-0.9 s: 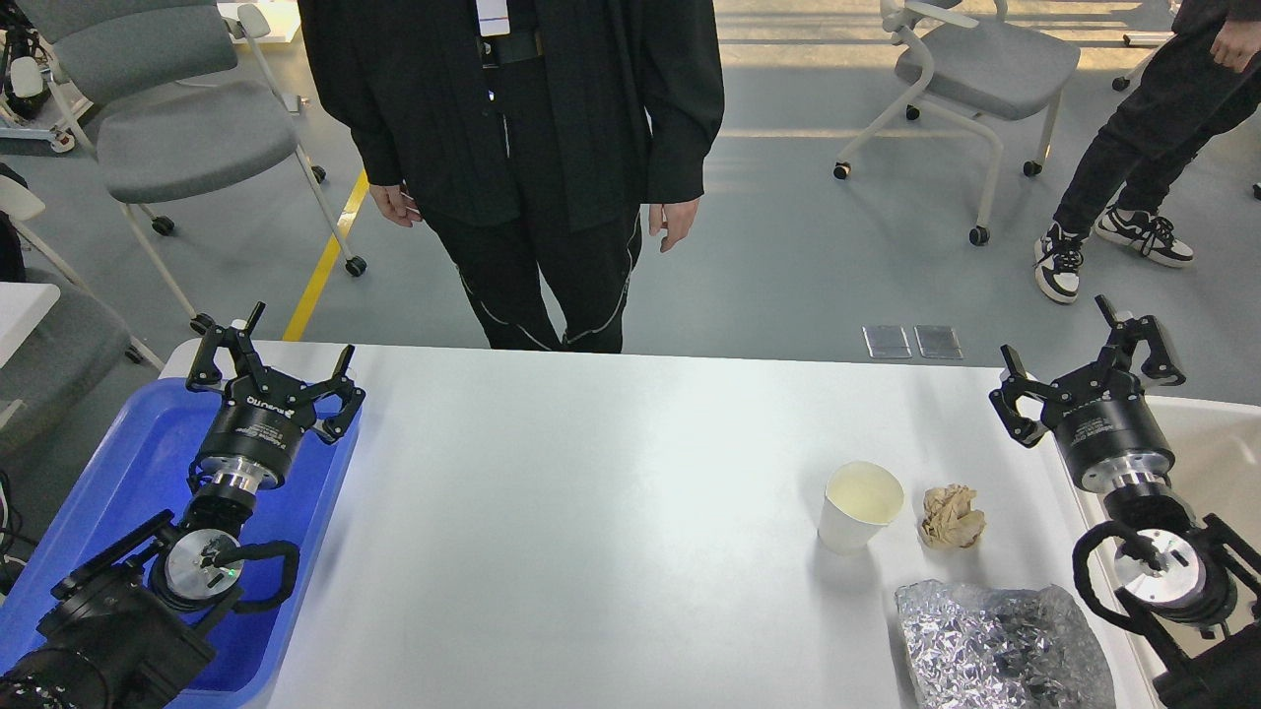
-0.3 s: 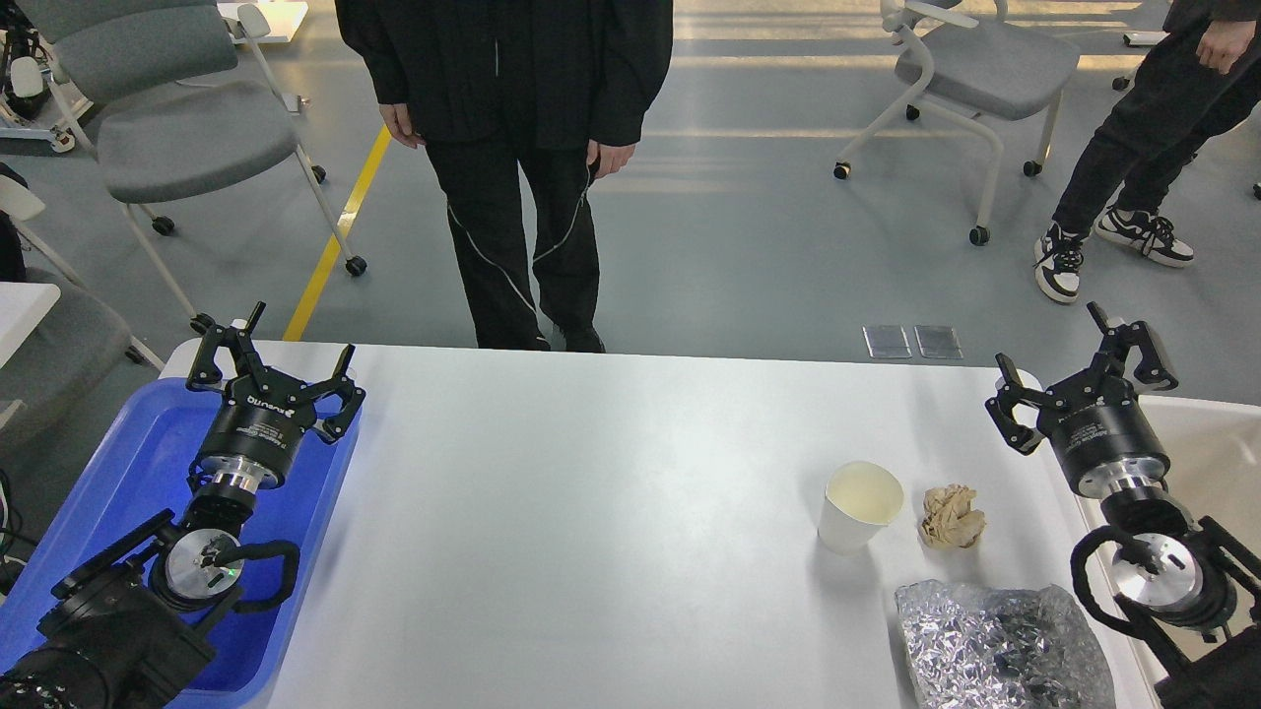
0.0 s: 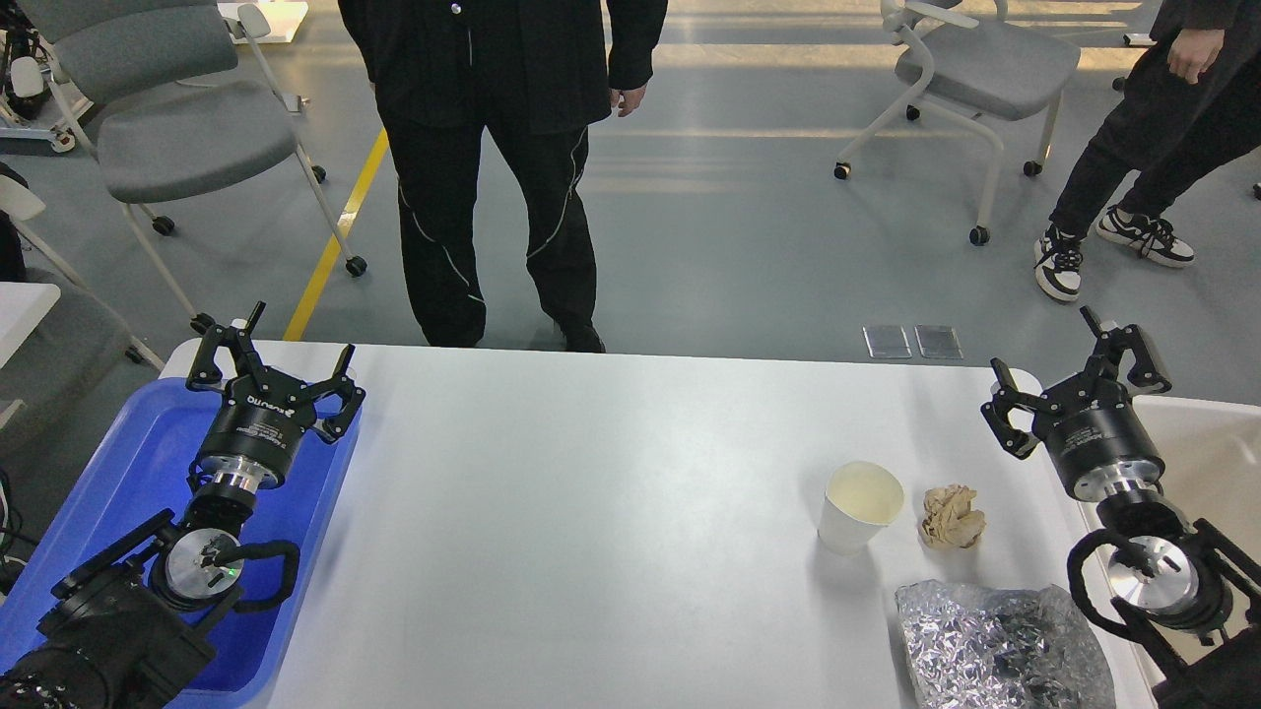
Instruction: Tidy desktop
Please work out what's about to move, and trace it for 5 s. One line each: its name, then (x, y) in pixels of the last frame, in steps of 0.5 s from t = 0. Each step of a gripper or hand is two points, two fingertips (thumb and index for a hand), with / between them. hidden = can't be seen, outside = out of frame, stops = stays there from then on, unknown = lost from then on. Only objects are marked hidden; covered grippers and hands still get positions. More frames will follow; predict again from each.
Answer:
white paper cup: (859, 506) (859, 506) (859, 506) (859, 506) (859, 506) (862, 509) (863, 502) (874, 492) (907, 433) (952, 374) (997, 351)
hand of nearby person on the left: outside (290, 152)/(284, 171) (282, 156)/(277, 179) (275, 161)/(271, 186) (280, 174)/(271, 194) (267, 181)/(261, 198) (255, 175)/(257, 194) (184, 178)/(155, 207) (192, 179)/(160, 211) (235, 179)/(231, 201) (273, 171)/(266, 210)
hand of nearby person on the right: (613, 104)/(621, 116) (463, 151)/(471, 176) (442, 184)/(450, 203) (422, 216)/(430, 229) (514, 206)/(519, 217) (505, 194)/(511, 201) (466, 195)/(475, 202) (465, 192)/(474, 202) (457, 193)/(467, 202) (455, 199)/(465, 209) (366, 191)/(380, 225)
passer-by's hand: (1172, 65)/(1184, 81) (1225, 125)/(1239, 143) outside outside outside outside outside outside outside outside outside
robot's right gripper: (1097, 314)/(1014, 357) (1081, 307)/(1009, 363) (993, 296)/(969, 369) (913, 390)/(959, 432) (877, 454)/(938, 469) (860, 490)/(890, 491) (878, 475)/(878, 475) (886, 468)/(886, 468) (926, 393)/(926, 393) (968, 337)/(968, 337) (1009, 315)/(1009, 315)

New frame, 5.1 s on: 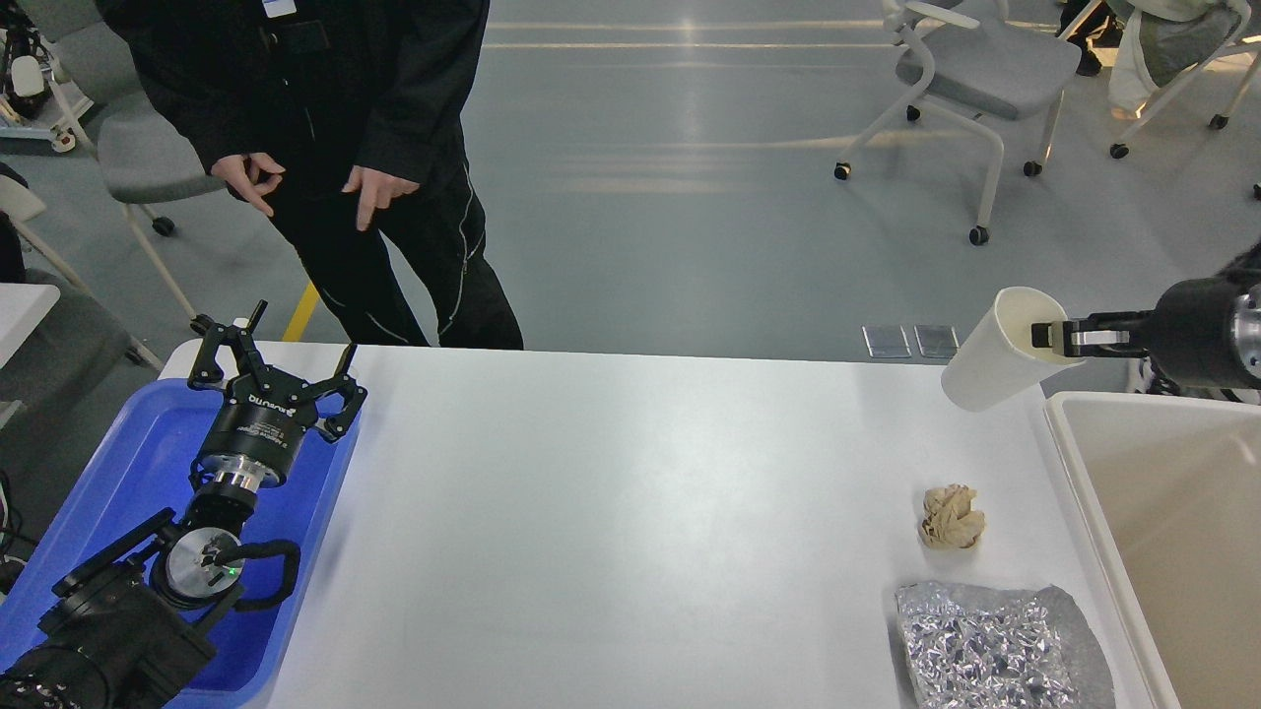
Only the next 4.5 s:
white paper cup: (1005, 349) (1154, 352) (1242, 440) (1244, 508) (1247, 565) (1226, 590) hidden hidden hidden hidden
grey wheeled chair: (965, 95) (965, 95) (965, 95) (965, 95) (965, 95) (962, 93) (915, 69) (773, 43) (654, 52) (625, 91)
hand of nearby person on the left: (280, 169)/(270, 213) (280, 148)/(295, 172) (273, 153)/(286, 181) (264, 148)/(272, 169) (252, 144)/(258, 161) (231, 150)/(239, 163) (187, 128)/(197, 146) (207, 128)/(181, 183) (204, 149)/(203, 179) (201, 144)/(213, 162)
hand of nearby person on the right: (347, 189)/(361, 228) (285, 144)/(283, 162) (276, 133)/(273, 165) (265, 137)/(268, 162) (254, 140)/(260, 158) (233, 142)/(241, 161) (211, 132)/(221, 185) (201, 136)/(230, 183) (188, 114)/(186, 140) (87, 24)/(34, 10)
passer-by's hand: outside (1241, 79)/(1249, 95) (1097, 14)/(1106, 24) (1025, 40)/(1035, 53) (943, 57)/(953, 71) (988, 88)/(996, 102) (928, 24)/(934, 35) (953, 20)/(959, 31) (962, 25)/(968, 36) (979, 12)/(987, 22)
robot's right gripper: (1030, 316)/(1030, 316) (1190, 334)/(1190, 334) outside outside outside outside outside outside outside/(1239, 412) (1213, 327)/(1117, 368)

